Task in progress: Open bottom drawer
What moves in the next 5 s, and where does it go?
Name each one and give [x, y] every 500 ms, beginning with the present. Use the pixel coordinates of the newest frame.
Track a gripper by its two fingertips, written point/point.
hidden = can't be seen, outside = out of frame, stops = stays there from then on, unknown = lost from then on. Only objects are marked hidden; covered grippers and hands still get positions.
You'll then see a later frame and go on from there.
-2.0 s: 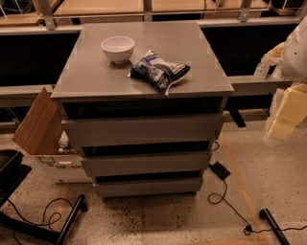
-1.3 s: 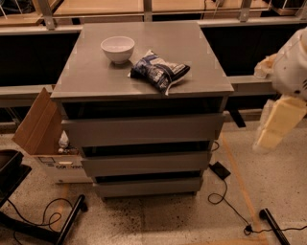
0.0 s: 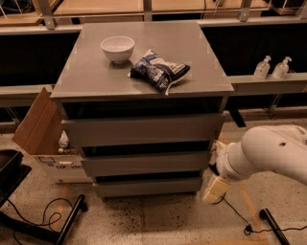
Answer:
robot gripper with yellow fingers: [216, 143]/[206, 201] [217, 141]/[207, 200] [207, 148]/[199, 204] [194, 158]/[189, 209] [188, 163]/[186, 212] [182, 168]/[183, 216] [171, 173]/[174, 217] [168, 178]/[172, 221] [169, 179]/[173, 224] [171, 179]/[176, 222] [173, 178]/[177, 217]

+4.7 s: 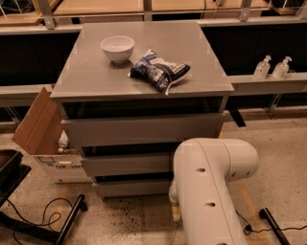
robot gripper with yellow fingers: [172, 179]/[177, 221] [174, 177]/[177, 216] [174, 176]/[175, 213] [172, 176]/[172, 209] [170, 180]/[170, 200] [170, 183]/[171, 198] [171, 186]/[171, 195] stops

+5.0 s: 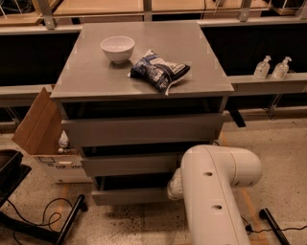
robot gripper with yellow fingers: [171, 186]/[171, 195] [171, 181]/[171, 209] [171, 179]/[171, 213] [170, 184]/[170, 213] [170, 188]/[171, 208] [170, 191]/[171, 202] [171, 193]/[171, 202] [171, 195]/[171, 203] stops

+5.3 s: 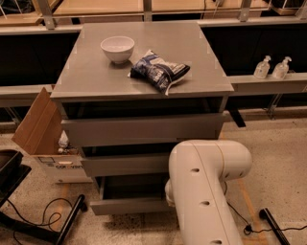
gray drawer: [149, 196] [149, 196] [149, 197] [149, 197] [149, 199] [150, 205] [150, 207] stops
robot gripper with yellow fingers: [171, 196]/[171, 204] [171, 190]/[172, 218] [171, 190]/[172, 222] [169, 194]/[171, 220] [166, 203]/[168, 215] [165, 215]/[166, 223] [166, 220]/[167, 229] [166, 221]/[167, 230] [166, 221]/[167, 230] [166, 213]/[167, 241] [165, 209]/[167, 243]

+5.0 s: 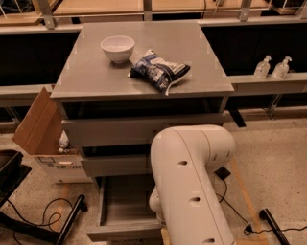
robot gripper with yellow fingers: [165, 209]/[167, 243] [168, 212]/[172, 229] [174, 211]/[176, 221] [181, 209]/[182, 218] [188, 208]/[189, 216] [192, 207]/[193, 214] [190, 207]/[191, 213] [189, 201]/[189, 207] [183, 194]/[183, 200] [180, 201]/[180, 206] [179, 212]/[179, 217]

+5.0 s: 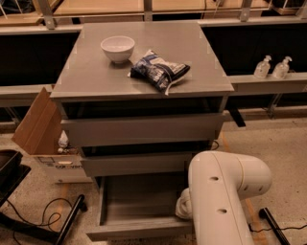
gray drawer: [150, 208] [150, 210] [151, 211] [151, 212] [151, 212] [151, 212] [151, 212] [152, 217] stops
robot gripper with yellow fingers: [179, 212]/[179, 217] [179, 221]/[179, 226] [179, 224]/[179, 229] [179, 226]/[179, 232] [179, 226]/[179, 232] [179, 225]/[179, 232] [179, 220]/[178, 234] [183, 208]/[179, 243] [181, 212]/[178, 243] [183, 218]/[182, 233] [194, 213]/[194, 220]

